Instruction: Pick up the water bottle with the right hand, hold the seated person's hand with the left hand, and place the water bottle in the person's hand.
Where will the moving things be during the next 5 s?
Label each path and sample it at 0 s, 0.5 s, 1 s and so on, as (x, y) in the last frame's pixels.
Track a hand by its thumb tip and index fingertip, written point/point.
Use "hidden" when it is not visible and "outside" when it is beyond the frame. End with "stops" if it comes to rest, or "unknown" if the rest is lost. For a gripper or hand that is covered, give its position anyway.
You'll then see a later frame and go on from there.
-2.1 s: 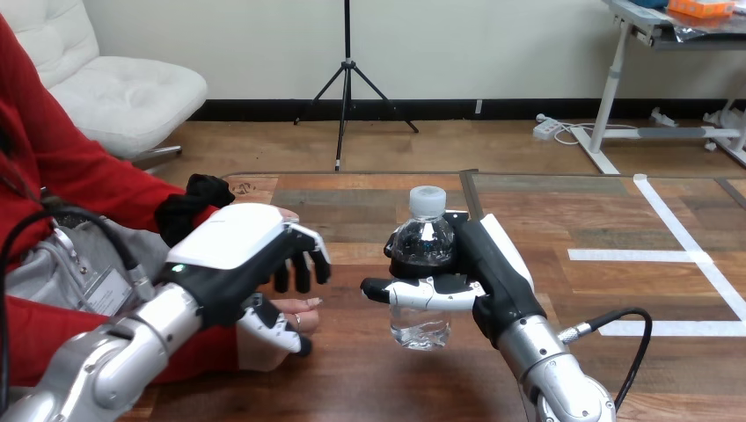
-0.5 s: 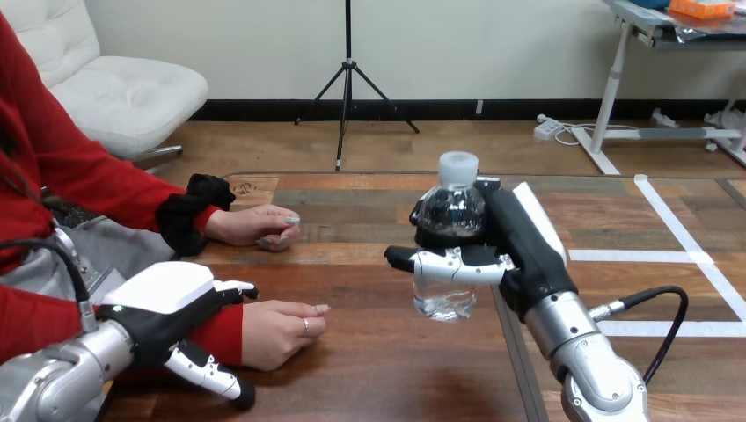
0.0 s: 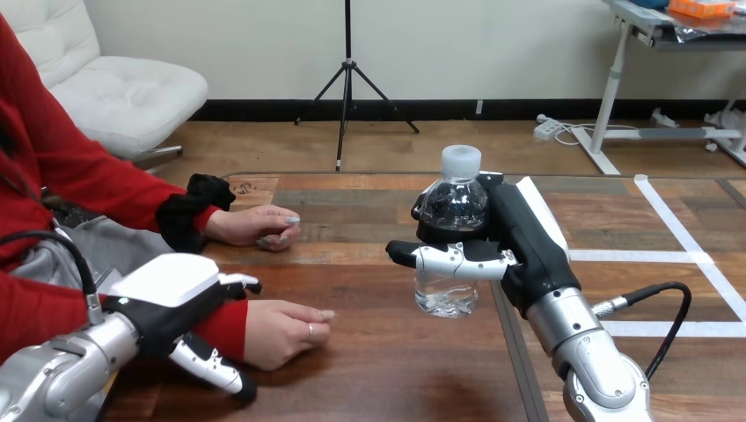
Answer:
clear water bottle: (451, 235) (450, 233) (453, 226) (454, 224) (455, 221) (455, 220) (455, 220) (455, 220) (455, 220) (450, 229) (442, 244)
left robot hand: (248, 394)/(255, 289) (253, 375)/(260, 276) (252, 364)/(271, 285) (252, 362)/(269, 293) (251, 363)/(265, 295) (251, 363)/(263, 296) (252, 365)/(264, 298) (256, 370)/(270, 302) (260, 376)/(275, 306) (271, 371)/(287, 304) (287, 359)/(302, 297)
right robot hand: (390, 249)/(416, 215) (389, 246)/(415, 211) (389, 240)/(416, 205) (389, 238)/(416, 203) (389, 237)/(416, 200) (388, 237)/(415, 199) (388, 237)/(415, 199) (388, 237)/(415, 199) (388, 237)/(415, 199) (385, 245)/(411, 208) (381, 258)/(406, 224)
human hand on the right: (333, 314)/(324, 330) (338, 322)/(328, 337) (340, 310)/(331, 326) (340, 308)/(332, 324) (340, 308)/(332, 324) (341, 310)/(332, 325) (342, 314)/(333, 329) (344, 319)/(333, 334) (346, 325)/(334, 339) stops

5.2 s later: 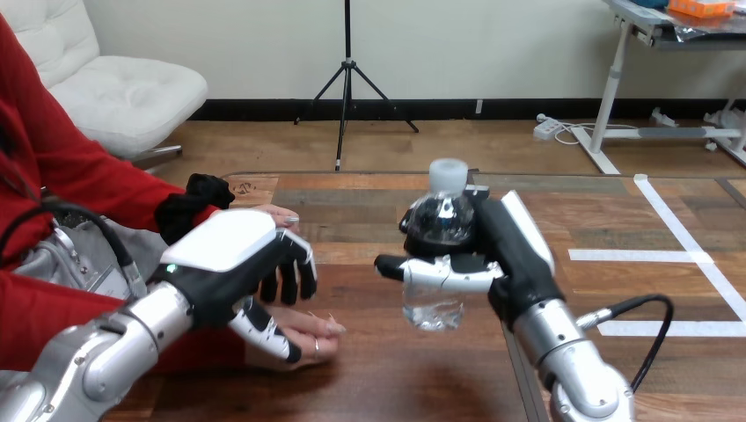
clear water bottle: (438, 249) (423, 269) (413, 276) (415, 274) (418, 272) (422, 266) (433, 245) (438, 236) (440, 239) (443, 238) (445, 235)
left robot hand: (294, 354)/(308, 294) (302, 339)/(314, 278) (300, 336)/(312, 275) (276, 349)/(292, 277) (252, 362)/(272, 279) (234, 369)/(253, 278) (240, 354)/(237, 261) (242, 343)/(241, 255) (242, 337)/(255, 263) (242, 336)/(257, 268) (242, 336)/(255, 273)
right robot hand: (379, 263)/(403, 230) (365, 282)/(390, 248) (356, 288)/(380, 255) (358, 286)/(382, 253) (360, 284)/(384, 250) (363, 278)/(388, 244) (372, 259)/(397, 223) (376, 249)/(401, 214) (379, 251)/(405, 217) (381, 249)/(407, 215) (383, 246)/(410, 212)
human hand on the left: (297, 218)/(289, 237) (295, 218)/(287, 237) (294, 218)/(287, 237) (277, 246)/(283, 257) (261, 274)/(280, 278) (254, 284)/(280, 286) (280, 222)/(291, 243) (287, 158)/(281, 180) (293, 147)/(286, 170) (297, 158)/(289, 181) (299, 170)/(290, 193)
human hand on the right: (344, 330)/(332, 342) (338, 311)/(329, 329) (336, 311)/(328, 329) (336, 312)/(327, 329) (336, 312)/(327, 329) (336, 311)/(326, 327) (335, 301)/(325, 317) (337, 294)/(328, 310) stops

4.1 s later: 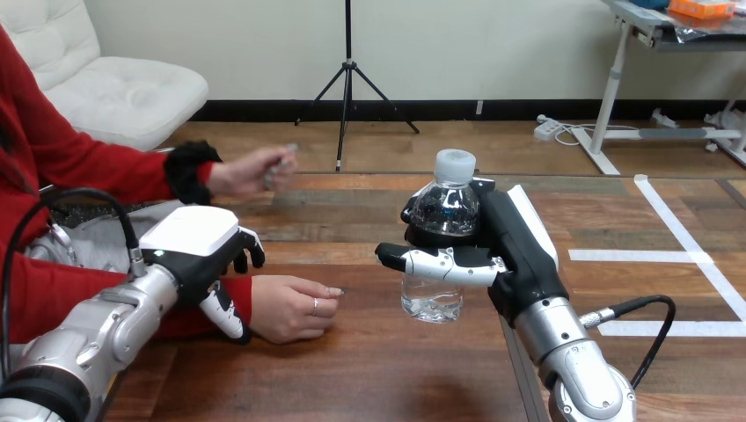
clear water bottle: (441, 240) (443, 237) (446, 235) (448, 232) (449, 228) (452, 224) (454, 221) (456, 219) stops
left robot hand: (242, 336)/(258, 265) (242, 336)/(256, 269) (242, 336)/(255, 274) (242, 336)/(255, 276) (243, 337)/(251, 275) (244, 337)/(246, 277) (244, 337)/(252, 279) stops
right robot hand: (380, 252)/(406, 218) (382, 249)/(408, 215) (384, 246)/(410, 212) (384, 242)/(411, 208) (385, 238)/(411, 204) (388, 233)/(414, 200) (390, 231)/(416, 198) (392, 230)/(417, 196) stops
human hand on the left: (295, 148)/(288, 171) (297, 160)/(289, 183) (299, 172)/(291, 196) (301, 180)/(292, 203) stops

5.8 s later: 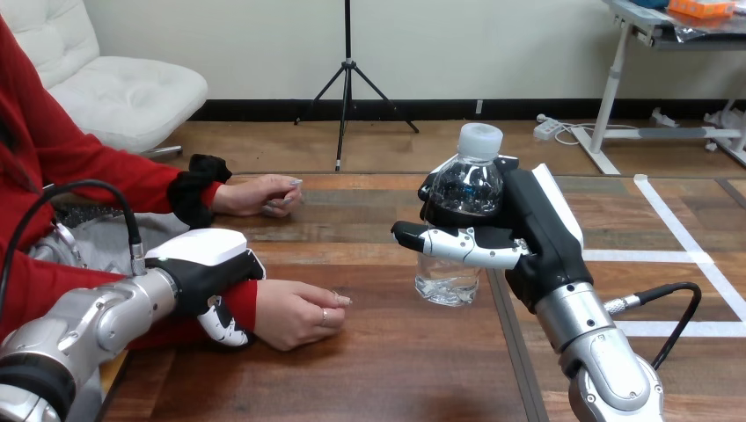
clear water bottle: (462, 219) (460, 224) (458, 231) (457, 238) (452, 245) (443, 254) (435, 263) (428, 270) (421, 277) stops
left robot hand: (246, 339)/(260, 283) (253, 344)/(267, 287) (258, 348)/(272, 289) (261, 353)/(276, 292) (266, 358)/(280, 294) (270, 366)/(286, 298) (274, 373)/(294, 303) (279, 380)/(303, 305) (284, 377)/(308, 298) (281, 370)/(306, 291) (277, 369)/(303, 288)
right robot hand: (396, 230)/(423, 195) (395, 235)/(421, 201) (396, 242)/(422, 209) (396, 248)/(422, 216) (392, 253)/(418, 221) (385, 263)/(411, 231) (379, 272)/(404, 240) (373, 279)/(398, 247) (366, 285)/(391, 254) (362, 289)/(387, 258) (360, 289)/(385, 257)
human hand on the right: (351, 301)/(340, 316) (354, 303)/(343, 318) (356, 305)/(346, 320) (358, 306)/(349, 321) (359, 300)/(357, 319) (360, 289)/(380, 335) (363, 287)/(396, 354) (368, 290)/(403, 366) (369, 284)/(411, 363) (365, 273)/(412, 351) (361, 268)/(409, 346)

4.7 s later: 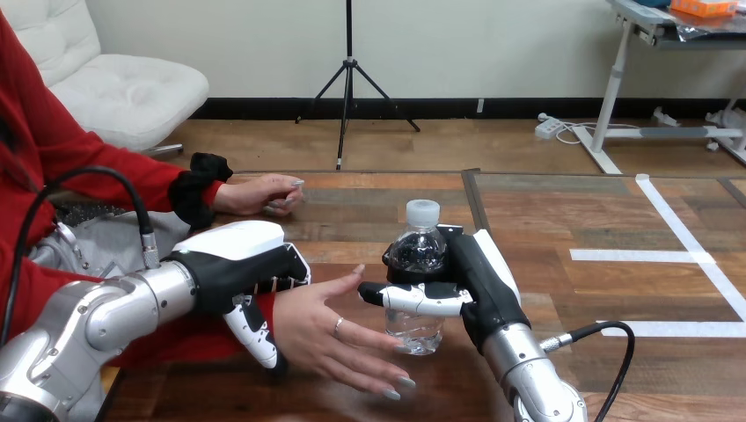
clear water bottle: (416, 281) (414, 278) (410, 275) (403, 271) (388, 270) (369, 266) (364, 264) (360, 270) (358, 277) stops
left robot hand: (279, 368)/(304, 289) (275, 369)/(303, 287) (274, 368)/(302, 286) (274, 367)/(303, 284) (274, 364)/(302, 283) (272, 358)/(299, 278) (272, 354)/(300, 277) stops
right robot hand: (361, 290)/(386, 259) (360, 288)/(384, 256) (356, 283)/(380, 252) (348, 279)/(373, 248) (333, 280)/(359, 248) (312, 280)/(338, 244) (305, 281)/(330, 243) (300, 290)/(327, 251) stops
human hand on the right: (362, 268)/(411, 346) (360, 267)/(407, 345) (358, 266)/(404, 342) (358, 265)/(404, 338) (356, 266)/(406, 337) (351, 268)/(400, 326) (348, 268)/(396, 326) (346, 272)/(392, 331) (345, 277)/(389, 337) stops

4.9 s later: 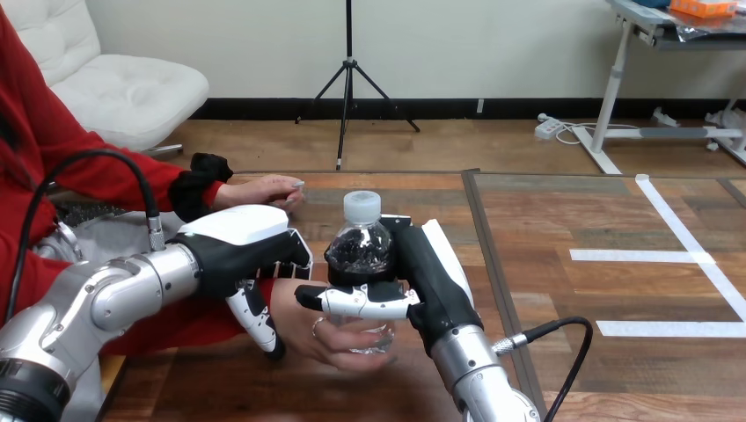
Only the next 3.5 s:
left robot hand: (276, 353)/(308, 282) (274, 352)/(308, 281) (271, 351)/(309, 280) (276, 345)/(315, 255) (286, 336)/(325, 214) (297, 329)/(334, 186) (309, 326)/(337, 180) (314, 325)/(335, 177)
right robot hand: (298, 294)/(326, 256) (297, 296)/(322, 252) (296, 299)/(318, 248) (297, 287)/(319, 230) (298, 266)/(324, 204) (304, 255)/(333, 190) (320, 265)/(345, 198) (330, 275)/(351, 205)

